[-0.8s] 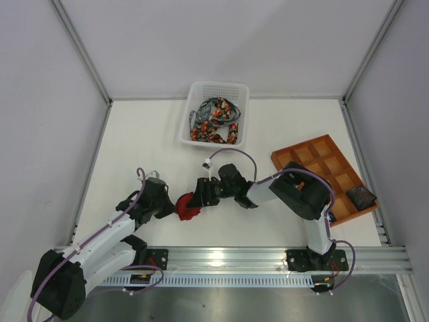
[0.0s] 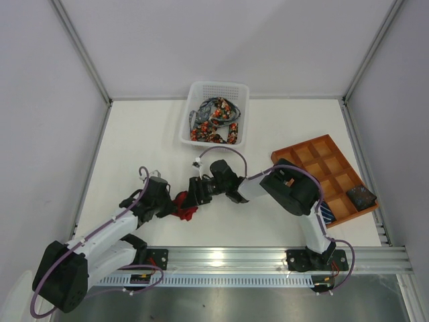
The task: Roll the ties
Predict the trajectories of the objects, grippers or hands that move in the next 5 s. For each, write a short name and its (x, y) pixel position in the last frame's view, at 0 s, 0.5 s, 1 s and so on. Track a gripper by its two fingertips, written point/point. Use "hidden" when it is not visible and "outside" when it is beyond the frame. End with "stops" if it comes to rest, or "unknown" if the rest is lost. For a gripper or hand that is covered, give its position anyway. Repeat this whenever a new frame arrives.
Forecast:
red tie: (184, 206) (185, 207) (199, 202) (249, 173) (280, 165) (291, 173) (294, 178) stops
robot's left gripper: (175, 208)/(175, 208) (175, 208)/(176, 208) (172, 200)/(175, 199) (180, 198)/(182, 197) (185, 198)/(186, 197) (186, 197)/(188, 196) (186, 197)/(188, 196) (185, 197)/(187, 196) (185, 196)/(187, 195) (185, 196)/(187, 195) (186, 197)/(193, 195)
robot's right gripper: (181, 208)/(188, 206) (185, 209)/(188, 208) (199, 203)/(203, 203) (251, 162)/(256, 164) (284, 166)/(288, 171) (296, 174)/(299, 180) (296, 179)/(298, 184) (294, 177)/(300, 186) (294, 173)/(304, 186) (294, 170)/(307, 185) (289, 160)/(308, 176)

